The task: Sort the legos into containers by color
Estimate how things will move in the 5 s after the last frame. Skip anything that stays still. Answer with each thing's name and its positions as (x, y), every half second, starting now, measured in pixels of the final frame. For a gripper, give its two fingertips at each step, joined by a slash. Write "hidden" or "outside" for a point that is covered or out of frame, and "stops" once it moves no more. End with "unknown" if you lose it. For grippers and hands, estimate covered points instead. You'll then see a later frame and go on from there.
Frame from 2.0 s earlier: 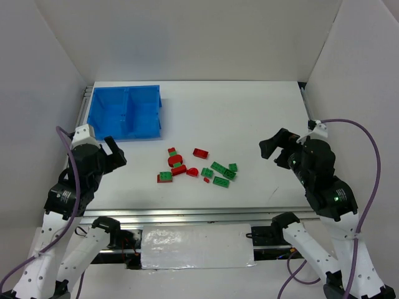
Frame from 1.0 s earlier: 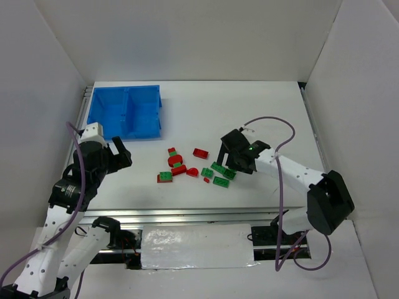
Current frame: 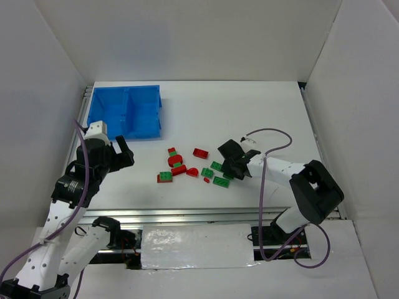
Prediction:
small green brick: (228, 175) hidden hidden hidden hidden hidden (104, 111) (114, 126) hidden hidden hidden
robot's left gripper: (109, 157)/(131, 152) (114, 157)/(136, 152) (172, 160)/(186, 159) (181, 151)/(191, 151) (187, 152)/(190, 152) (129, 127)/(134, 123) (99, 115)/(104, 109) (98, 117)/(112, 102) (121, 135)/(140, 126) (123, 151)/(143, 145) (130, 152)/(149, 147)
robot's right gripper: (226, 170)/(236, 174) (224, 163)/(234, 168) (194, 146)/(204, 151) (191, 145)/(201, 150) (184, 145)/(195, 149) (208, 133)/(225, 143) (206, 141)/(224, 146) (217, 147)/(235, 153) (229, 160)/(243, 165) (231, 169)/(241, 172) (229, 168)/(237, 170)

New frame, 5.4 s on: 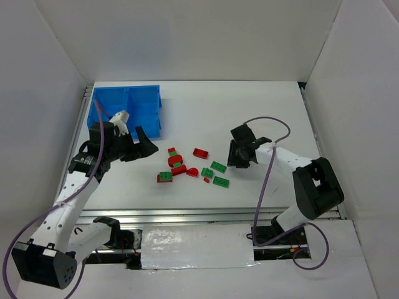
small square green brick: hidden hidden hidden (154, 132) hidden (115, 108) stops
robot's left gripper: (140, 152)/(157, 148) (170, 159)/(182, 155) (184, 162)/(192, 159) (159, 136)/(163, 133) (100, 102)/(104, 98) (95, 113)/(107, 98) (116, 140)/(133, 128) (125, 156)/(144, 152) (129, 157)/(147, 154) (129, 157)/(148, 154) (150, 162)/(164, 157)
robot's right gripper: (229, 165)/(236, 166) (197, 166)/(204, 163) (187, 166)/(193, 162) (190, 159)/(209, 154) (204, 164)/(223, 159) (206, 163)/(225, 160) (213, 172)/(233, 173) (213, 184)/(233, 181) (213, 185)/(228, 181) (216, 188)/(231, 185) (202, 185)/(217, 179)

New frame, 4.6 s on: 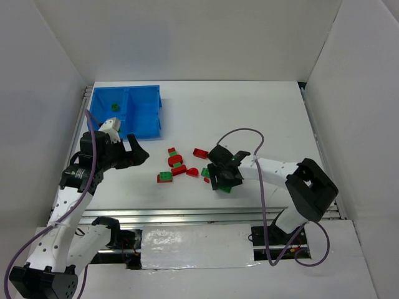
long green brick: (224, 187) hidden hidden hidden (123, 118) (107, 106) (115, 121) stops
long green brick: hidden hidden hidden hidden hidden hidden (218, 167) (219, 167) (220, 168) (219, 163) (215, 150)
robot's left gripper: (129, 157)/(148, 154) (155, 163)/(169, 159) (175, 165)/(184, 161) (179, 162)/(181, 162) (118, 117)/(120, 115) (93, 107)/(104, 91) (97, 117)/(112, 100) (117, 151)/(136, 142) (119, 152)/(138, 144) (124, 153)/(142, 146) (172, 156)/(186, 156)
robot's right gripper: (216, 189)/(231, 185) (196, 185)/(211, 178) (176, 169)/(192, 161) (171, 170)/(187, 161) (187, 161)/(209, 155) (197, 160)/(219, 155) (211, 161)/(231, 163) (212, 163)/(230, 167) (213, 163)/(230, 168) (215, 163)/(229, 168) (213, 139)/(227, 147)

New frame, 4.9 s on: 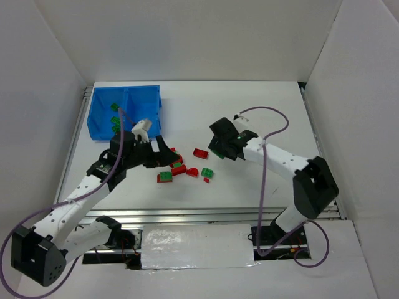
long green brick: (218, 153) (206, 141) (197, 143) (194, 139) (193, 139) (194, 139) (193, 140) hidden hidden hidden (109, 115)
robot's left gripper: (163, 157)/(178, 156) (190, 147)/(200, 150) (196, 146)/(199, 147) (196, 145)/(196, 145) (194, 143)/(194, 143) (186, 143)/(199, 147) (189, 140)/(199, 143) (192, 140)/(194, 140) (162, 131)/(165, 131) (101, 102)/(103, 100) (98, 114)/(111, 100)
robot's right gripper: (214, 147)/(228, 154) (202, 134)/(215, 142) (192, 136)/(206, 143) (190, 133)/(203, 140) (188, 131)/(201, 138) (190, 133)/(203, 140) (189, 133)/(202, 141) (187, 133)/(200, 141) (200, 128)/(216, 139) (213, 134)/(230, 143) (202, 138)/(221, 146)

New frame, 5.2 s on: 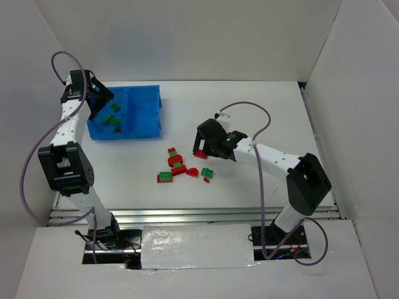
chunky green brick: (207, 173) (207, 173) hidden hidden hidden hidden hidden (160, 129) hidden (114, 111) hidden
robot's left gripper: (97, 113)/(111, 98) (125, 140)/(144, 133) (124, 156)/(144, 152) (126, 156)/(146, 152) (159, 164)/(172, 163) (189, 151)/(197, 158) (191, 149)/(193, 151) (174, 139)/(178, 139) (108, 100)/(112, 96) (99, 111)/(113, 97) (128, 122)/(147, 114)
robot's right gripper: (198, 148)/(218, 152) (200, 165)/(219, 168) (203, 171)/(220, 175) (207, 171)/(218, 173) (204, 148)/(216, 153) (191, 139)/(202, 145) (184, 143)/(195, 148) (179, 136)/(199, 144) (211, 132)/(230, 141) (206, 141)/(226, 147) (207, 160)/(220, 163)

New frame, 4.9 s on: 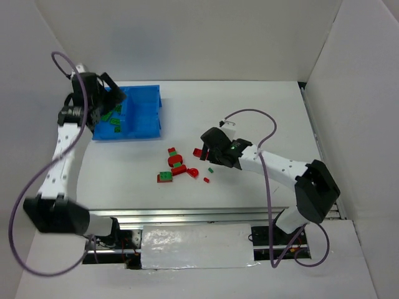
tiny green piece: (211, 170) (211, 170) (212, 171) (211, 167) (195, 157) (185, 160) (185, 163) (187, 163) (187, 163) (188, 163) hidden
robot's left gripper: (106, 108)/(124, 94) (135, 161)/(155, 159) (138, 160)/(158, 161) (140, 160)/(159, 161) (180, 165)/(186, 173) (190, 164)/(192, 172) (190, 164)/(191, 169) (189, 164)/(189, 166) stops
robot's right gripper: (205, 156)/(221, 159) (207, 169)/(217, 169) (211, 169)/(214, 169) (211, 167)/(213, 167) (196, 148)/(197, 148) (182, 156)/(183, 155) (182, 158)/(183, 158) (185, 157)/(186, 156) stops

